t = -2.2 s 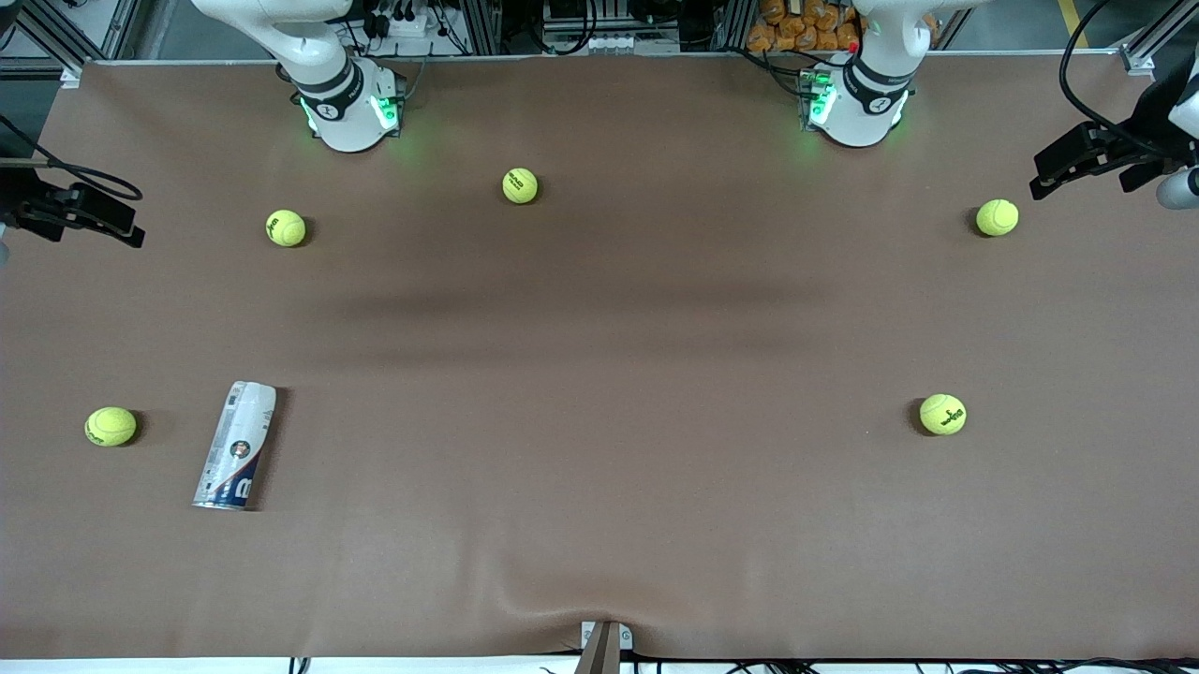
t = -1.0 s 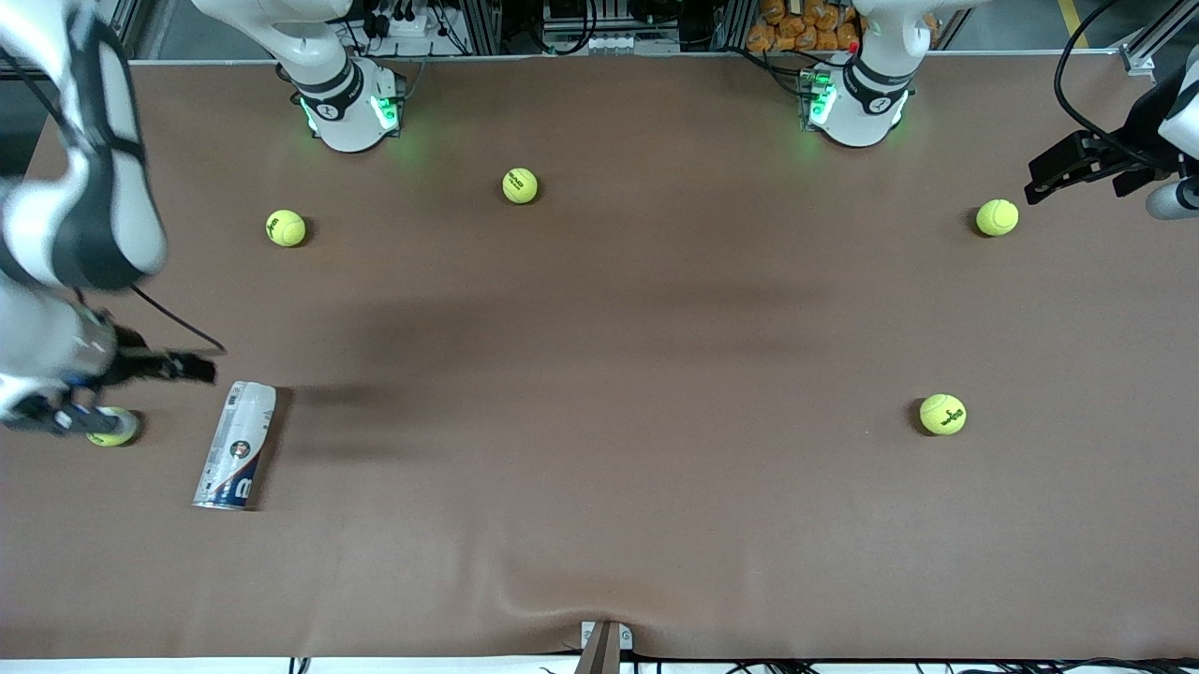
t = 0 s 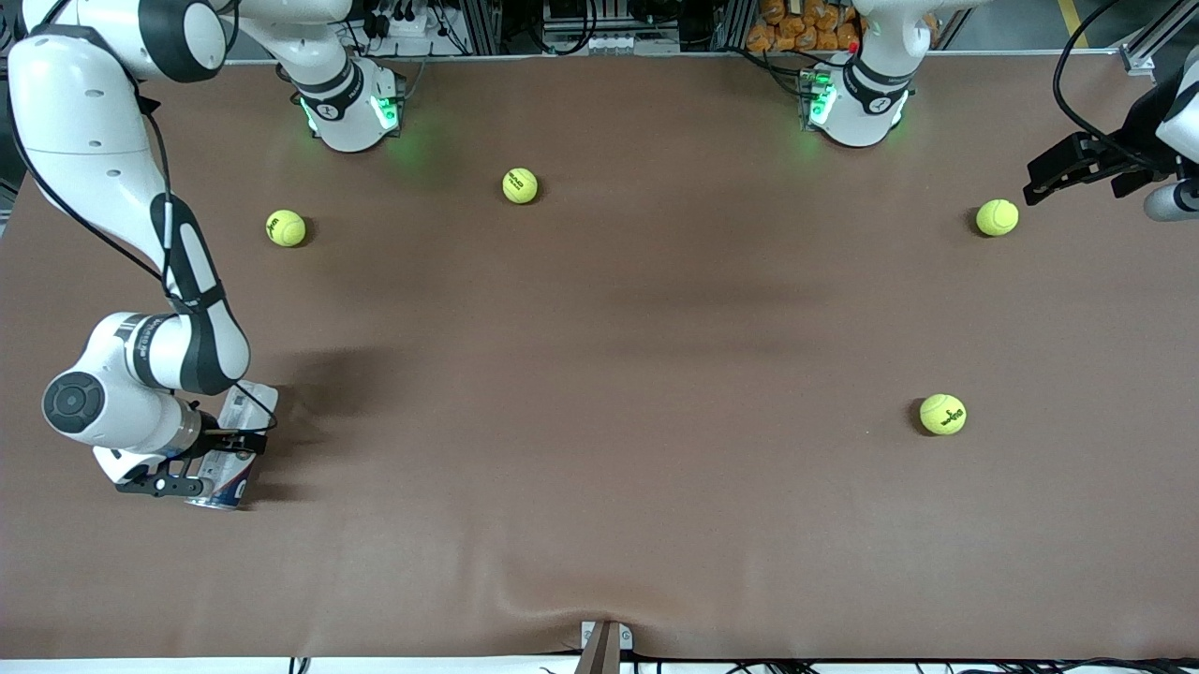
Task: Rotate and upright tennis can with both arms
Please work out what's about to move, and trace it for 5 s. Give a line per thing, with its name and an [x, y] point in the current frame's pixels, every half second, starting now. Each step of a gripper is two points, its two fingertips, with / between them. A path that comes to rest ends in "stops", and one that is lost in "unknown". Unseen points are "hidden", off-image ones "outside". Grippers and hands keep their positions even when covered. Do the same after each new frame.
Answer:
white and blue tennis can: [236, 446] [237, 450] [285, 452] [388, 449] [491, 446] [549, 403] [592, 369] [590, 384] stops
robot's left gripper: [1029, 199]/[1110, 191] [1029, 199]/[1110, 191] [1028, 201]/[1109, 193] [1024, 208]/[1103, 200] [1021, 209]/[1100, 201] [1018, 210]/[1096, 202] [1011, 215]/[1088, 208] [989, 231]/[1062, 226] [908, 260]/[960, 259] [821, 297]/[855, 289] [755, 332]/[780, 316]
robot's right gripper: [207, 438]/[257, 441] [216, 440]/[262, 441] [232, 460]/[268, 452] [317, 480]/[351, 459] [468, 449]/[489, 416] [561, 401]/[566, 365] [595, 389]/[594, 354] [593, 403]/[593, 357] [597, 397]/[596, 350] [573, 405]/[577, 354] [527, 434]/[539, 382]

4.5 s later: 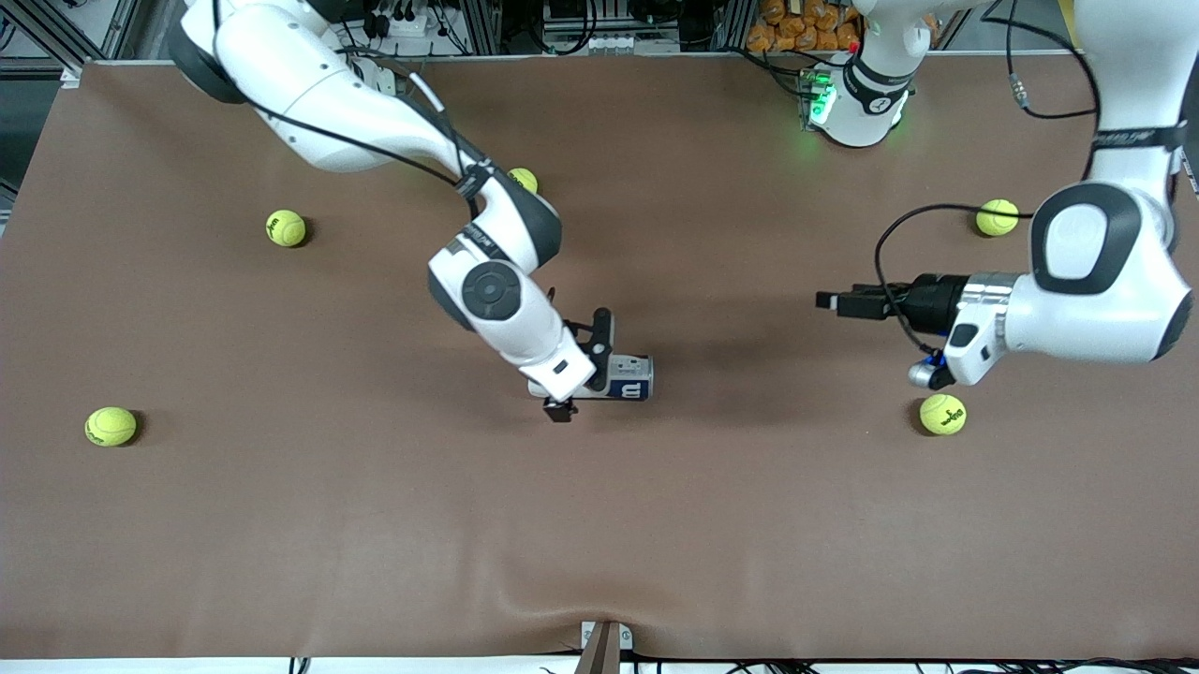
white and blue tennis can: [590, 378] [590, 384] [590, 388] [590, 386] [590, 386] [589, 386] [586, 386] [593, 391] [596, 371] [566, 332] [572, 320]
robot's left gripper: [817, 300]/[850, 291] [751, 335]/[775, 318] [712, 372]/[722, 356] [670, 387]/[681, 371] [652, 391]/[661, 377] [636, 393]/[644, 381] [625, 389]/[626, 388] [631, 398]/[631, 397] [627, 376]/[629, 375] [574, 333]/[576, 332] [559, 306]/[561, 306]
robot's right gripper: [570, 406]/[575, 356] [521, 438]/[535, 385] [446, 469]/[474, 416] [361, 488]/[398, 438] [332, 479]/[376, 433] [213, 434]/[275, 396] [132, 381]/[201, 351] [102, 327]/[172, 307] [71, 277]/[145, 271] [94, 244]/[168, 245] [127, 257]/[202, 254]

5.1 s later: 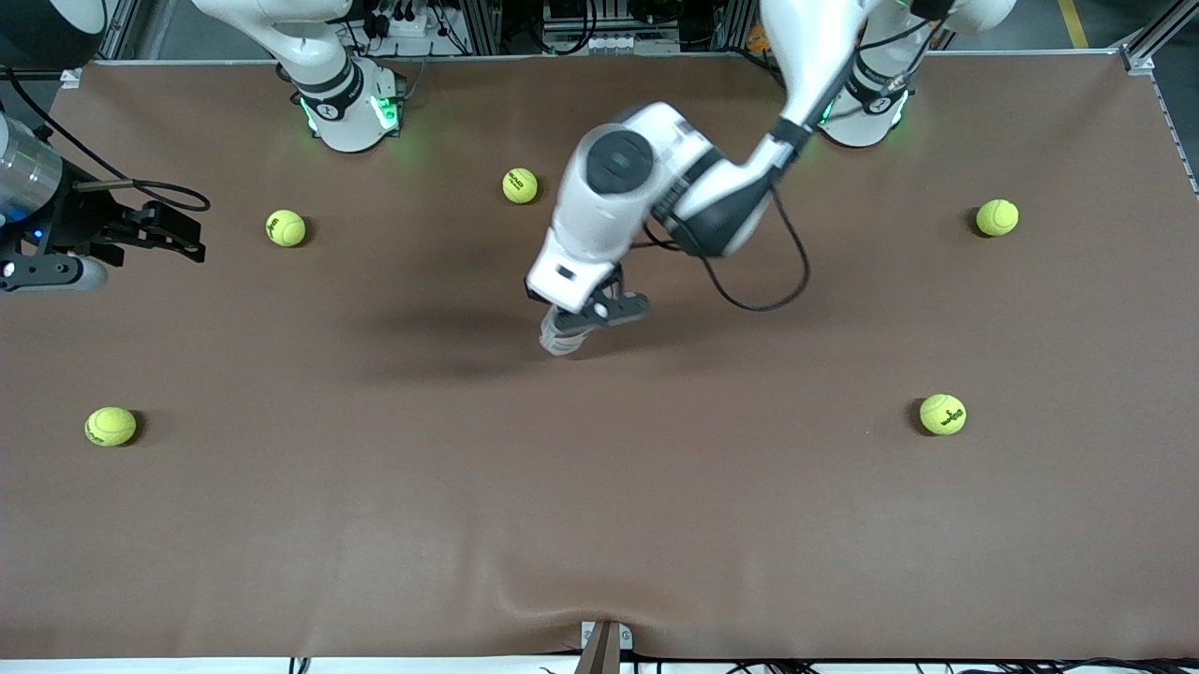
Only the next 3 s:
robot's left gripper: [558, 302]/[561, 302] [556, 287]/[559, 287] [545, 286]/[562, 285] [523, 288]/[582, 283] [733, 285]/[806, 264] [965, 267]/[1046, 245] [1041, 254]/[1125, 238]
robot's right gripper: [125, 257]/[200, 254] [121, 257]/[196, 255] [116, 260]/[191, 259] [117, 262]/[191, 259] [115, 267]/[190, 264] [83, 266]/[156, 269] [74, 259]/[145, 264]

